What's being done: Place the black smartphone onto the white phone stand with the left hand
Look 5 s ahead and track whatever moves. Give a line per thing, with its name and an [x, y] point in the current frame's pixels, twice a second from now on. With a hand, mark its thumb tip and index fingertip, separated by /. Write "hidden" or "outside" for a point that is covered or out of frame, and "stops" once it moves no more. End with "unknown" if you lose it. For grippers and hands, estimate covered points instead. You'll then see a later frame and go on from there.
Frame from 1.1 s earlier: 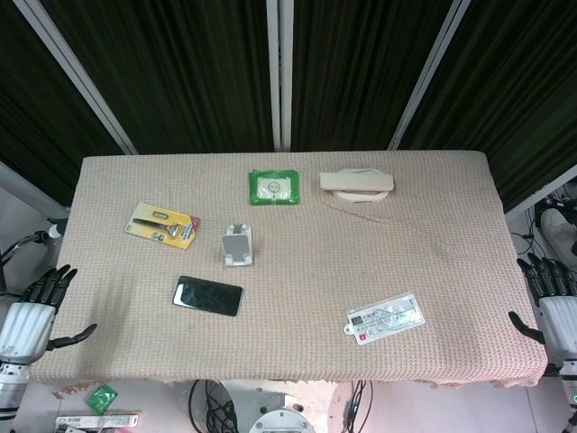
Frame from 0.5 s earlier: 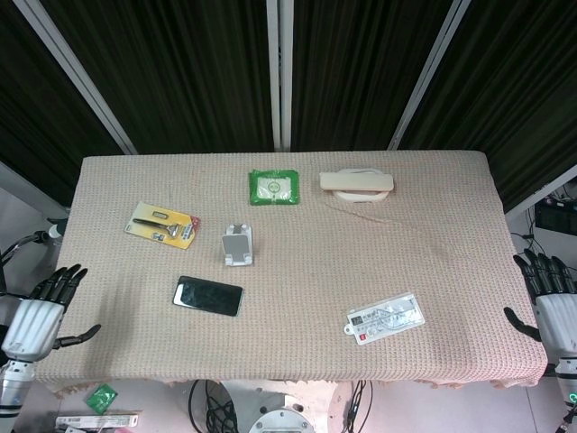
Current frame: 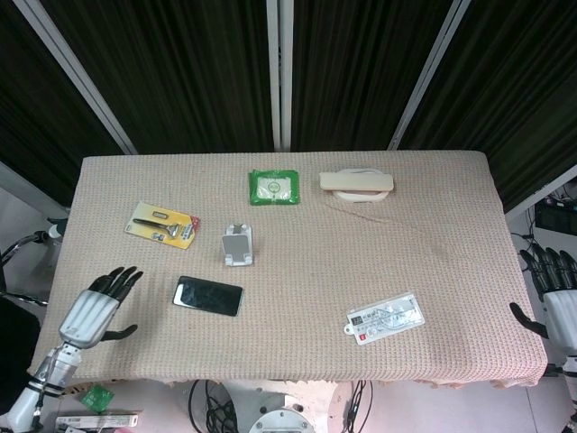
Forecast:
black smartphone: [208, 296] [208, 296] [208, 296] [208, 296] [208, 296] [207, 294] [203, 293] [190, 274] [191, 251] [213, 246] [230, 244]
left robot hand: [137, 326]/[142, 272] [176, 327]/[193, 276] [190, 318]/[214, 275] [195, 314]/[218, 276] [197, 313]/[216, 277] [194, 309]/[214, 275] [190, 307]/[209, 274] [177, 285]/[199, 260] [173, 255]/[203, 242] [188, 243]/[226, 230] [210, 236]/[247, 225]
right robot hand: [511, 303]/[520, 250] [521, 306]/[534, 252] [523, 305]/[536, 252] [524, 304]/[536, 251] [523, 305]/[536, 252] [526, 306]/[540, 252] [525, 306]/[539, 252] [523, 304]/[536, 251] [521, 303]/[535, 250] [527, 306]/[543, 252] [534, 310]/[554, 256]

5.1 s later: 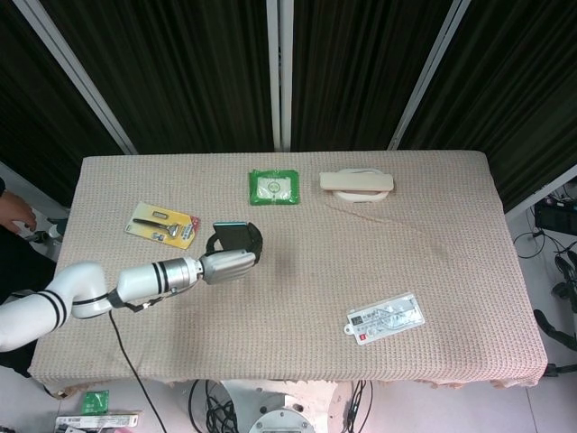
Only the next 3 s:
left robot hand: [215, 235]/[252, 224] [216, 233]/[253, 222] [217, 235]/[252, 223] [214, 235]/[248, 220] [193, 237]/[237, 226] [172, 225]/[198, 228] [111, 297]/[107, 249]
right robot hand: [536, 310]/[556, 257] [539, 310]/[561, 257] [541, 310]/[563, 257] [543, 310]/[566, 258] [541, 309]/[563, 256] [535, 309]/[557, 256] [525, 319]/[543, 266]

